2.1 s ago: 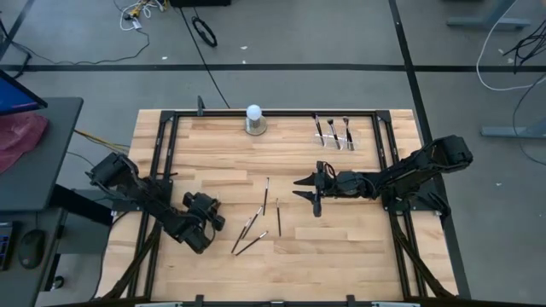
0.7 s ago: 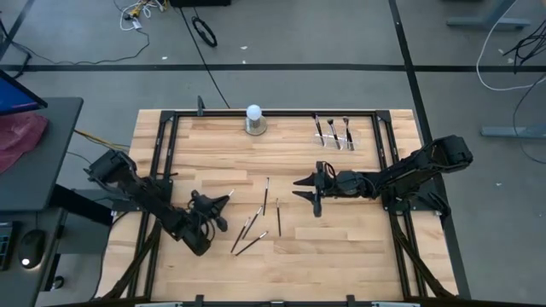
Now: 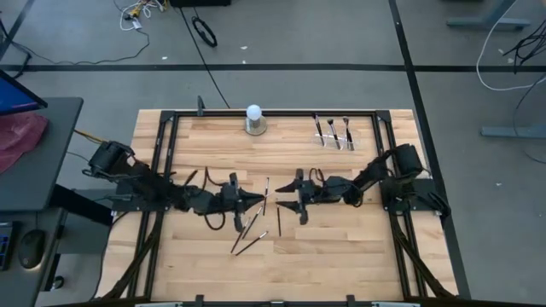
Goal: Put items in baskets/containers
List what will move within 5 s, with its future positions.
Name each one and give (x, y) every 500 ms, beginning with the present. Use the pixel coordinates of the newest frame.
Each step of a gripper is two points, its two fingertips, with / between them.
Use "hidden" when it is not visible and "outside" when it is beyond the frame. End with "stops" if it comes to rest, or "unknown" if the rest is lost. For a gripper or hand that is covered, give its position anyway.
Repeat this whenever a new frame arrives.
thin black makeup brush: (255, 198) (256, 197) (280, 172) (305, 148) (324, 129) (325, 132) (325, 135) (324, 137) stops
robot's left gripper: (264, 197)/(264, 198) (265, 196)/(265, 197) (264, 194)/(265, 197) (259, 187)/(263, 198) (259, 185)/(263, 195) (259, 184)/(263, 194) (259, 184)/(263, 194) (259, 186)/(263, 196) (262, 187)/(268, 194) (266, 184)/(271, 190) (267, 179)/(268, 180)
robot's right gripper: (276, 202)/(275, 191) (267, 200)/(266, 190) (269, 192)/(269, 190) (315, 138)/(315, 138) (324, 120)/(325, 119) (321, 127)/(321, 127) (316, 120)/(320, 116) (299, 140)/(302, 134) (300, 200)/(300, 196) stops

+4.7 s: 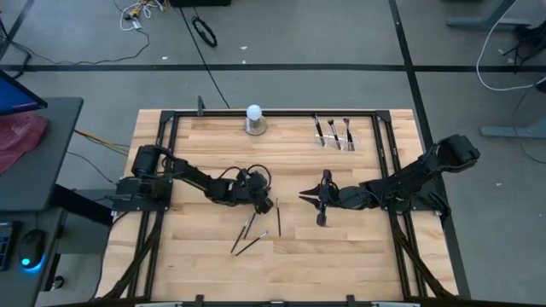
thin black makeup brush: hidden hidden (273, 187) (279, 190) (279, 188) (279, 186) (284, 190) (290, 196) stops
robot's left gripper: (266, 182)/(269, 186) (269, 176)/(269, 176) (284, 183)/(284, 183) (281, 184)/(283, 190) (277, 183)/(280, 189) (277, 185)/(277, 186) (287, 188)/(287, 188) (294, 196)/(295, 197) stops
robot's right gripper: (299, 196)/(300, 193) (299, 196)/(300, 193) (307, 193)/(308, 189) (309, 193)/(312, 184) (309, 193)/(312, 184) (309, 193)/(312, 184) (309, 197)/(312, 188) (296, 201)/(298, 191) stops

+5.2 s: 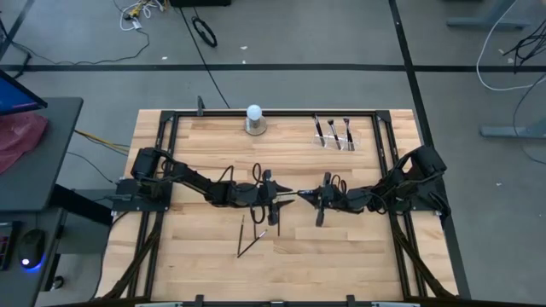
thin black makeup brush: (295, 193) (317, 176) (341, 139) (340, 135) (341, 141) stops
robot's left gripper: (293, 190)/(295, 200) (289, 185)/(293, 199) (289, 185)/(293, 199) (288, 185)/(292, 199) (288, 185)/(292, 199) (288, 185)/(292, 199) (274, 188)/(279, 202) (262, 204)/(268, 218) (268, 212)/(275, 225) stops
robot's right gripper: (298, 193)/(298, 193) (317, 175)/(317, 175) (349, 136)/(349, 136) (340, 134)/(340, 134) (336, 134)/(337, 132) (334, 124)/(339, 120) (299, 188)/(299, 184) (285, 234)/(285, 230) (275, 215)/(281, 202) (277, 213)/(283, 203) (281, 214)/(282, 209)

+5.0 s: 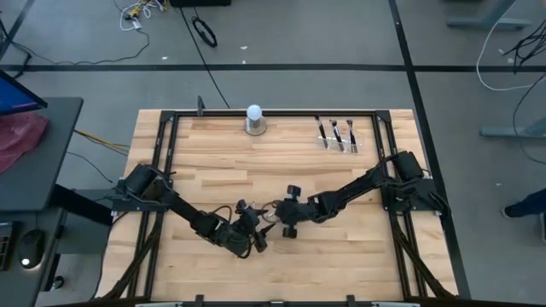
thin black makeup brush: (279, 213) (280, 211) (282, 208) (284, 212) (286, 225) (289, 238) (290, 240) (290, 240) (280, 223) stops
robot's left gripper: (269, 211)/(276, 224) (269, 211)/(276, 224) (270, 210)/(277, 222) (269, 214)/(275, 228) (268, 216)/(274, 230) (280, 230)/(281, 247) (281, 236)/(281, 252) (281, 242)/(281, 244) (284, 225)/(284, 227) (285, 219)/(285, 221) (285, 218)/(285, 220)
robot's right gripper: (281, 214)/(282, 209) (280, 215)/(280, 208) (283, 211)/(282, 205) (287, 204)/(287, 204) (290, 221)/(290, 220) (285, 240)/(285, 239) (285, 242)/(285, 241) (285, 243)/(284, 241) (285, 230)/(284, 218) (282, 228)/(282, 223) (282, 224)/(282, 224)

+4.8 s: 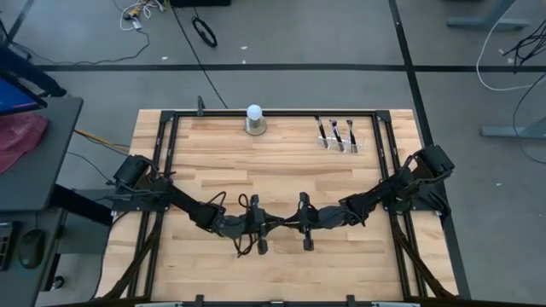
thin black makeup brush: (281, 222) (282, 223) (310, 182) (326, 136) (330, 132) (329, 136) (328, 139) hidden (326, 142) stops
robot's left gripper: (285, 218)/(285, 220) (285, 215)/(286, 222) (276, 216)/(279, 229) (277, 216)/(281, 226) (277, 216)/(281, 227) (277, 216)/(281, 227) (277, 216)/(281, 227) (276, 219)/(279, 230) (254, 243)/(256, 254) (242, 225)/(248, 234) (237, 222)/(243, 229)
robot's right gripper: (282, 225)/(282, 223) (282, 224)/(282, 224) (301, 182)/(301, 182) (322, 128)/(323, 128) (318, 116)/(318, 116) (320, 123)/(322, 122) (316, 126)/(322, 122) (298, 196)/(300, 189) (295, 228)/(296, 224) (291, 224)/(292, 219) (291, 224)/(292, 220)

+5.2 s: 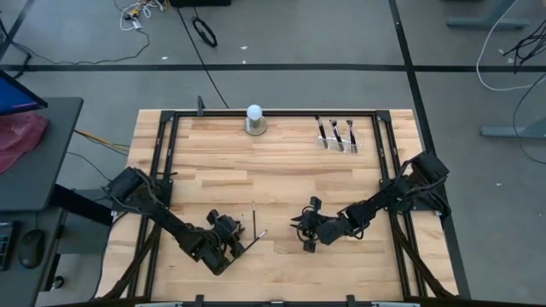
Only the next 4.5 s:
thin black makeup brush: (239, 235) (235, 230) (235, 227) (234, 222) (244, 218) (267, 225) (268, 225) (269, 225) (306, 184) (335, 152)
robot's left gripper: (235, 222)/(240, 228) (235, 219)/(237, 221) (236, 218)/(237, 219) (237, 215)/(237, 216) (247, 213)/(248, 213) (274, 223)/(275, 224) (275, 224)/(275, 225) (275, 224)/(275, 225) (272, 217)/(275, 229) (271, 214)/(275, 228)
robot's right gripper: (291, 224)/(292, 220) (291, 224)/(292, 220) (291, 224)/(292, 220) (291, 224)/(292, 220) (291, 227)/(291, 222) (287, 236)/(286, 225) (280, 227)/(281, 215) (280, 223)/(280, 222) (289, 207)/(289, 207) (341, 139)/(341, 139)

